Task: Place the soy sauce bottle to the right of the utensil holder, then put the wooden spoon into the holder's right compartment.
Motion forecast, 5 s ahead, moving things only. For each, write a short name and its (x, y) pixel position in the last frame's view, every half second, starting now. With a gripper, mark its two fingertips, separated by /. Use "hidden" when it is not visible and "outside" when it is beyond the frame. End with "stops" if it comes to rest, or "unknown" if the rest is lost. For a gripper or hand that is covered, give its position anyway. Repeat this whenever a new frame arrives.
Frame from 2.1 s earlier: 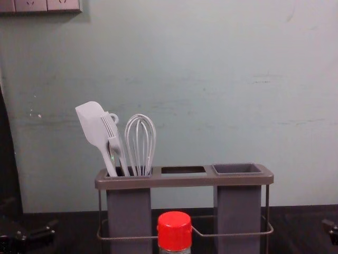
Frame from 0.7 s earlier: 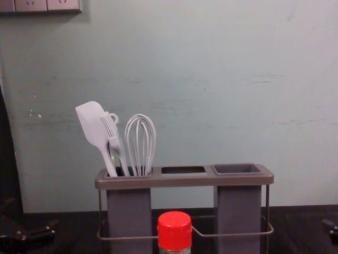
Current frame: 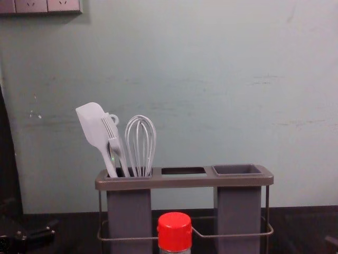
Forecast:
soy sauce bottle with red cap: (175, 243) (175, 243) (175, 243) (175, 243) (175, 243) (175, 243) (185, 235) (280, 219) (334, 221) (313, 205) (306, 207)
robot's right gripper: (332, 244)/outside outside/(337, 220) outside/(283, 227) outside/(224, 223) (136, 247)/(186, 210) (145, 242)/(175, 220) (156, 217)/(175, 203) (265, 168)/(281, 159) (328, 164)/outside (297, 150)/(311, 146) (287, 158)/(300, 156)

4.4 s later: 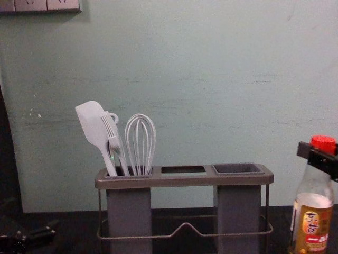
soy sauce bottle with red cap: (314, 204) (307, 207) (300, 210) (293, 212) (289, 213) stops
robot's right gripper: (302, 149)/(316, 146) (287, 157)/(300, 155) (288, 165)/(302, 163) (282, 165)/(300, 162) (287, 113)/(323, 106) (282, 96)/(321, 88) (242, 210)/(282, 185) outside/(268, 244) outside/(268, 243) outside/(261, 245) outside

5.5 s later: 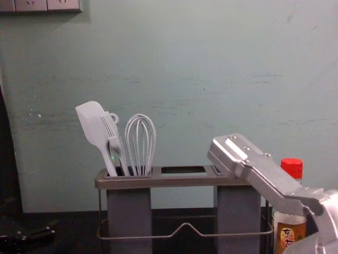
wooden spoon: hidden hidden hidden hidden hidden hidden hidden (291, 168) (280, 152) (261, 126) (242, 99)
robot's right gripper: outside outside outside outside outside outside (228, 194)/(268, 176) (239, 139)/(281, 121) (238, 141)/(280, 123) (234, 136)/(276, 119) (197, 69)/(237, 58)

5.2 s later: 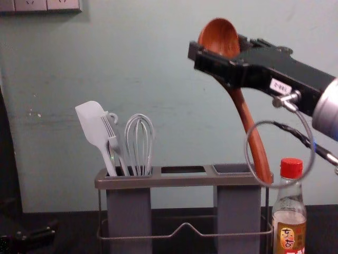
wooden spoon: (234, 89) (230, 94) (225, 99) (222, 107) (223, 125) (223, 141) (222, 161) stops
robot's right gripper: (193, 49)/(231, 40) (198, 19)/(231, 19) (197, 39)/(229, 39) (197, 71)/(229, 70) (197, 92)/(229, 90) (198, 104)/(230, 101) (193, 96)/(232, 94) (203, 35)/(245, 36) (270, 7)/(311, 9) (309, 66)/outside (322, 142)/outside

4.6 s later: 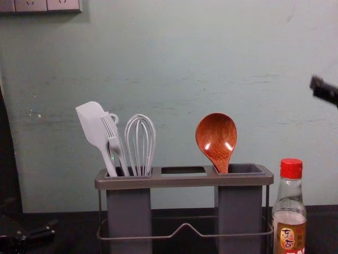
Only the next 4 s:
robot's right gripper: (313, 82)/outside (323, 153)/outside (319, 177)/outside stops

